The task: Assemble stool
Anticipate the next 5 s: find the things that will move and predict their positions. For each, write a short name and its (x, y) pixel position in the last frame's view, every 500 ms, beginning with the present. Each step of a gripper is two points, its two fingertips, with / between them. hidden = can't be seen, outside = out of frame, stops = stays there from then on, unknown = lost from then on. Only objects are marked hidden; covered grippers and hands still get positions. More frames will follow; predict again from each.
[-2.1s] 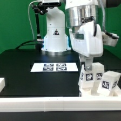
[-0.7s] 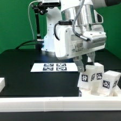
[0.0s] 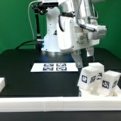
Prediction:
white stool leg: (88, 80) (88, 80) (88, 80) (88, 80) (88, 80) (88, 80) (88, 80) (86, 80) (85, 81) (86, 82) (89, 81)
white stool leg: (108, 84) (108, 84) (108, 84) (108, 84) (108, 84) (108, 84) (108, 84) (107, 84) (106, 84) (108, 83) (111, 81)
white stool leg: (97, 76) (97, 76) (97, 76) (97, 76) (97, 76) (97, 76) (97, 76) (94, 76) (92, 76) (93, 75) (89, 76)
round white stool seat: (96, 92) (96, 92) (96, 92) (96, 92) (96, 92) (96, 92) (96, 92) (94, 92) (93, 92) (95, 92) (96, 92)
gripper: (90, 62)/(82, 66) (86, 63)/(85, 66) (82, 64)/(93, 65) (79, 64)/(99, 64) (80, 66)/(104, 63) (78, 67)/(99, 65) (79, 70)/(95, 66) (77, 72)/(90, 69) (78, 71)/(88, 70) (77, 71)/(89, 70) (85, 70)/(97, 71)

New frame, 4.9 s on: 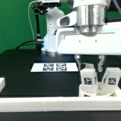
gripper: (83, 70)/(95, 71) (89, 69)/(98, 71) (92, 69)/(96, 71) (95, 70)/(95, 72) (95, 70)/(92, 72) (96, 68)/(89, 72) (93, 64)/(92, 67) (85, 65)/(98, 65) (78, 66)/(99, 65) (74, 67)/(98, 65) (74, 70)/(94, 67)

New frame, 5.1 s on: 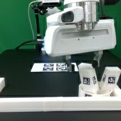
white stool leg: (90, 81) (90, 81) (89, 81) (88, 81) (87, 81) (89, 82) (90, 82) (92, 82) (94, 83) stops
white stool leg: (87, 76) (87, 76) (87, 76) (87, 76) (88, 75) (90, 75) (90, 75) (90, 76) (88, 76) (86, 75) (86, 75)
gripper: (73, 70)/(93, 67) (78, 71)/(96, 67) (81, 75)/(98, 71) (84, 73)/(94, 72) (80, 74)/(92, 72) (82, 73)/(95, 73) (84, 73)/(94, 74) (87, 72)/(94, 74) (92, 72)/(94, 75) (94, 72)/(92, 75) (95, 72)/(91, 76)

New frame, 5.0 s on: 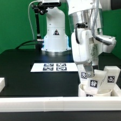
white stool leg: (95, 83) (95, 84) (95, 84) (95, 84) (95, 84) (95, 84) (94, 84) (93, 84) (93, 84) (92, 85) (93, 85)
white stool leg: (86, 75) (86, 75) (86, 75) (86, 75) (86, 75) (86, 75) (86, 75) (86, 75) (87, 75) (89, 75) (87, 76)
gripper: (95, 72)/(91, 76) (92, 70)/(95, 75) (88, 70)/(102, 73) (85, 71)/(107, 71) (84, 73)/(108, 70) (83, 73)/(104, 69) (85, 75)/(100, 71) (87, 75)/(95, 73) (87, 75)/(95, 73) (84, 75)/(95, 74) (88, 74)/(100, 74)

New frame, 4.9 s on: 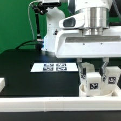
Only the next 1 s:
gripper: (86, 74)/(98, 74) (90, 73)/(102, 74) (86, 73)/(105, 74)

